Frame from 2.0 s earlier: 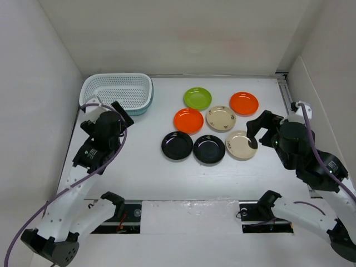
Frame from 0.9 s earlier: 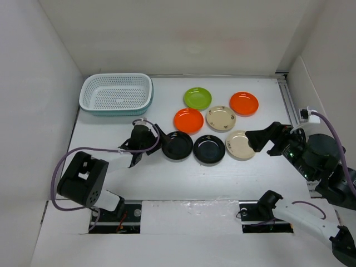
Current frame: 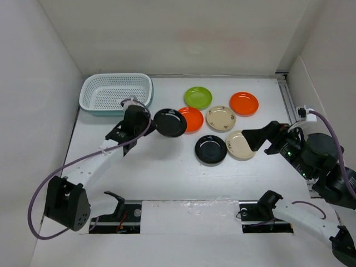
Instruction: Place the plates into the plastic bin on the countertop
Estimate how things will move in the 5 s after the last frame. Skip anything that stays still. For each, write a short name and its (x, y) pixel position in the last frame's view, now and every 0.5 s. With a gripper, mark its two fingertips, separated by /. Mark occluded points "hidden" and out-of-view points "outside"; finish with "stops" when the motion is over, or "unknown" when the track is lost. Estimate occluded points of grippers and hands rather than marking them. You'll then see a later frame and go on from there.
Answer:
black plate: (170, 122) (130, 75) (127, 88) (132, 97) hidden (132, 97) stops
orange plate: (189, 120) (189, 120) (189, 120) (189, 120) (189, 120) (189, 120) (189, 120) (189, 120) (185, 121) (165, 87) (132, 83)
robot's left gripper: (155, 123)/(155, 123) (117, 80)/(117, 80) (115, 91)/(115, 91) (112, 98)/(122, 84) (156, 103)/(171, 94) (166, 131)/(179, 124) (171, 124)/(177, 120) (174, 122)/(176, 120) (172, 123)/(172, 123) (151, 90)/(151, 90) (120, 89)/(120, 89)
robot's right gripper: (243, 128)/(261, 128) (235, 130)/(252, 129) (230, 133)/(246, 130) (228, 133)/(244, 130) (225, 132)/(242, 130) (229, 132)/(245, 130) (229, 132)/(245, 130) (231, 132)/(246, 130) (232, 132)/(247, 130) (232, 132)/(247, 130) (229, 133)/(244, 130)

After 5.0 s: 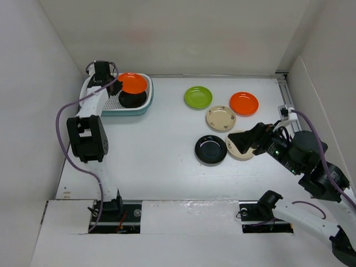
orange plate: (132, 83) (132, 94) stops
black plate: (211, 149) (211, 149) (211, 149) (211, 149) (211, 149) (207, 148) (169, 98) (133, 83) (131, 89) (133, 95) (133, 96)
robot's left gripper: (120, 87)/(120, 87) (119, 96)/(121, 94) (113, 92)/(125, 79) (172, 127)/(188, 123) (189, 146)/(201, 145) (196, 144)/(196, 144) (163, 100)/(163, 100) (121, 86)/(121, 86) (118, 91)/(118, 91) (113, 97)/(124, 84) (147, 78)/(162, 67)
robot's right gripper: (229, 132)/(244, 130) (229, 133)/(245, 131) (229, 133)/(245, 131) (230, 133)/(245, 131) (233, 134)/(248, 131) (233, 134)/(249, 132) (235, 134)/(250, 132) (237, 136)/(252, 132) stops

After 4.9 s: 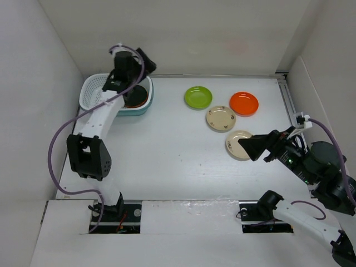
green plate: (198, 97) (198, 97) (198, 97) (199, 97) (196, 90) (126, 76) (131, 88) (133, 94) stops
robot's left gripper: (140, 76)/(155, 65) (181, 111)/(195, 105) (181, 101)/(191, 94) (186, 98)/(187, 98) (183, 88)/(183, 88) (113, 81)/(113, 81) (118, 93)/(118, 93) (115, 93)/(125, 80) (191, 108)/(205, 104) (201, 121)/(212, 117) (209, 117)/(209, 117)
robot's right gripper: (239, 137)/(254, 134) (238, 137)/(252, 135) (239, 138)/(254, 136) (242, 137)/(257, 136) (243, 136)/(258, 135) (238, 133)/(254, 131) (232, 132)/(247, 130) (232, 133)/(247, 130) (239, 127)/(255, 128) (242, 129)/(257, 130) (243, 130)/(258, 131)

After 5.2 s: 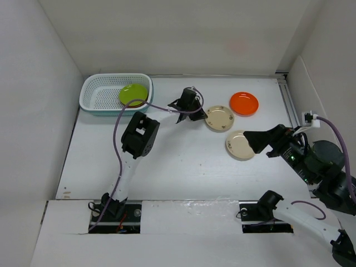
beige floral plate: (219, 118) (170, 89) (132, 84) (132, 94) stops
beige plate with dark patch: (241, 145) (241, 145) (241, 145) (241, 145) (241, 145) (241, 145) (241, 145) (216, 122) (177, 86) (136, 82) (132, 94)
robot's left gripper: (206, 117)/(206, 117) (148, 73)/(148, 73) (119, 91)/(119, 91) (118, 98)/(127, 84) (172, 103)/(187, 96) (207, 143)/(222, 142) (223, 138)/(230, 137) (230, 141)/(230, 141) (186, 102)/(186, 102) (124, 86)/(124, 86) (117, 99)/(124, 88)
robot's right gripper: (245, 129)/(260, 130) (245, 129)/(260, 130) (241, 132)/(256, 132) (240, 132)/(255, 132) (235, 122)/(253, 128) (243, 125)/(258, 130) (247, 128)/(262, 132) (249, 129)/(264, 133) (248, 129)/(263, 133) (236, 126)/(252, 130) (232, 123)/(248, 126)

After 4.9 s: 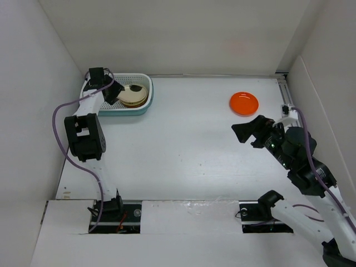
orange plate: (244, 103) (244, 103) (244, 103) (239, 102) (219, 100) (193, 108) (181, 107) (150, 87) (128, 85) (132, 93) (132, 93)
robot's left gripper: (118, 97)/(123, 90) (120, 88)/(131, 75) (162, 101)/(177, 94) (166, 107)/(182, 102) (172, 111)/(187, 106) (168, 109)/(184, 105) (175, 104)/(175, 104) (138, 85)/(138, 85) (117, 88)/(117, 88) (115, 90)/(125, 77) (121, 86)/(137, 75)
robot's right gripper: (233, 124)/(249, 127) (237, 125)/(249, 137) (247, 110)/(254, 123) (248, 112)/(248, 112) (227, 105)/(227, 105) (204, 114)/(204, 114) (197, 116)/(201, 118) (198, 125)/(208, 132) (202, 133)/(212, 138) (212, 129)/(224, 132) (230, 122)/(247, 124)

